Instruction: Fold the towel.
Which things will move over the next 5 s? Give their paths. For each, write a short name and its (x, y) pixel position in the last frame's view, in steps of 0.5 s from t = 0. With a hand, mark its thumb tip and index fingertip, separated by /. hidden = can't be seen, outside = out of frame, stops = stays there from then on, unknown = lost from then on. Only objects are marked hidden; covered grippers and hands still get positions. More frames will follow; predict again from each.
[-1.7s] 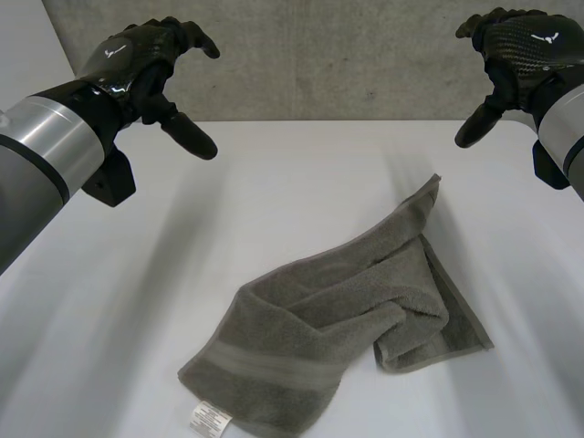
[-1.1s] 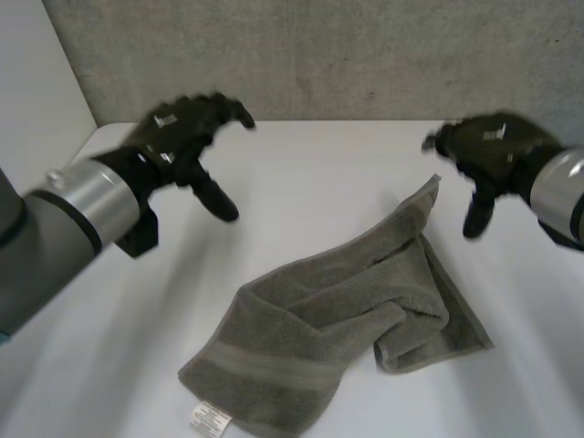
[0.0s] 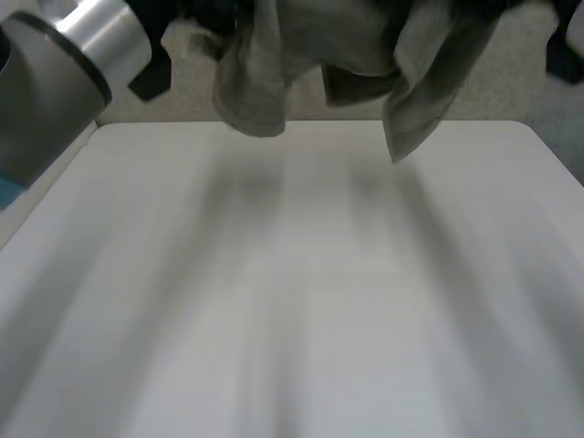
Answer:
gray towel: (351, 57) (343, 145) (334, 192) (324, 158) (311, 228) (313, 230) (322, 241) (352, 279) (351, 280) (349, 275) (331, 247)
left hand: (224, 27)/(245, 14) (226, 111)/(244, 94) (227, 150)/(241, 129) (223, 131)/(245, 88) (227, 261)/(264, 190) (241, 264)/(270, 198) (251, 268)/(274, 206) (244, 271)/(269, 205) (255, 249)/(279, 191) (254, 250)/(277, 211) (247, 190)/(262, 176)
right hand: (467, 14)/(447, 2) (430, 112)/(405, 93) (402, 158)/(375, 132) (412, 129)/(379, 87) (412, 266)/(361, 199) (381, 256)/(348, 208) (365, 263)/(343, 228) (404, 314)/(366, 266) (414, 269)/(376, 210) (398, 240)/(379, 218) (409, 193)/(384, 171)

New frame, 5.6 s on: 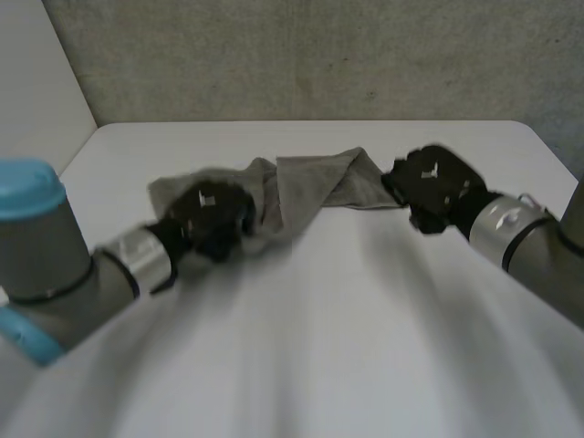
gray towel: (276, 196) (263, 217) (250, 239) (240, 254) (242, 250) (244, 247) (243, 244) (249, 223) (260, 220) (272, 236) (283, 252)
left hand: (226, 254)/(248, 234) (215, 280)/(240, 246) (203, 306)/(232, 259) (193, 324)/(225, 270) (210, 337)/(236, 283) (227, 350)/(247, 295) (225, 319)/(236, 286) (194, 221)/(205, 203) (180, 197)/(194, 180) (184, 240)/(201, 224) (189, 283)/(207, 267)
right hand: (419, 225)/(392, 194) (378, 235)/(350, 209) (337, 246)/(308, 224) (305, 251)/(276, 232) (316, 244)/(293, 216) (327, 238)/(306, 203) (328, 241)/(308, 204) (323, 204)/(297, 175) (328, 197)/(291, 166) (343, 228)/(293, 185) (358, 259)/(294, 203)

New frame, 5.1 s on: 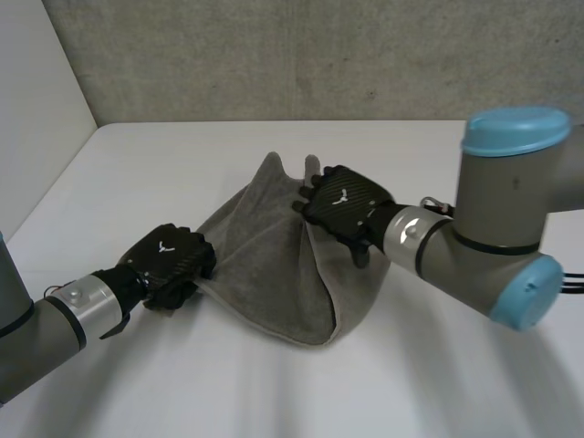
gray towel: (286, 255) (286, 255) (286, 255) (294, 258) (302, 261) (317, 247) (319, 213) (316, 98) (299, 199) (304, 198) (309, 180)
left hand: (190, 291)/(208, 276) (191, 292)/(209, 277) (192, 293)/(209, 278) (191, 303)/(206, 287) (190, 314)/(204, 295) (172, 280)/(182, 261) (150, 224)/(163, 206) outside (182, 216)/(194, 199) (164, 234)/(175, 217) (150, 224)/(160, 206)
right hand: (361, 265)/(295, 207) (354, 251)/(306, 211) (346, 237)/(318, 215) (397, 242)/(373, 221) (449, 247)/(429, 226) (497, 222)/(479, 204) (506, 221)/(485, 204) outside (428, 219)/(407, 190) (474, 218)/(459, 192) (498, 201)/(486, 175)

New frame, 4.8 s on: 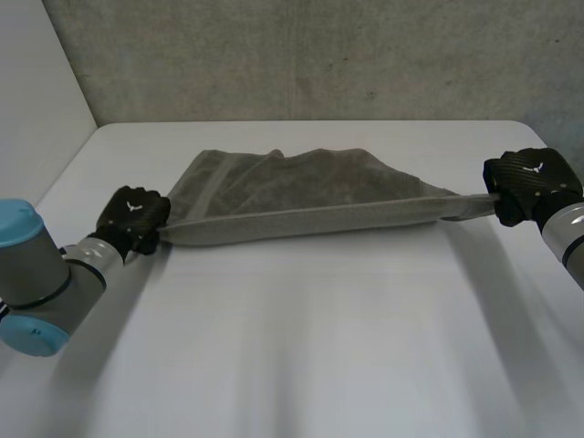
gray towel: (308, 195) (312, 156) (317, 118) (319, 100) (306, 164) (294, 229) (289, 141) (293, 165) (296, 220) (295, 228) (295, 233)
left hand: (152, 245)/(162, 229) (147, 191)/(158, 172) (143, 136)/(153, 116) (138, 102)/(148, 81) (132, 153)/(144, 135) (126, 204)/(139, 189) (116, 105)/(127, 85) (108, 136)/(120, 119) (122, 188)/(133, 174) (146, 190)/(155, 175) (147, 201)/(162, 161)
right hand: (503, 217)/(492, 193) (492, 176)/(478, 148) (481, 135)/(464, 103) (474, 112)/(453, 77) (481, 163)/(457, 129) (488, 214)/(461, 181) (473, 119)/(453, 88) (504, 131)/(487, 105) (503, 178)/(486, 155) (463, 207)/(443, 178) (464, 195)/(449, 138)

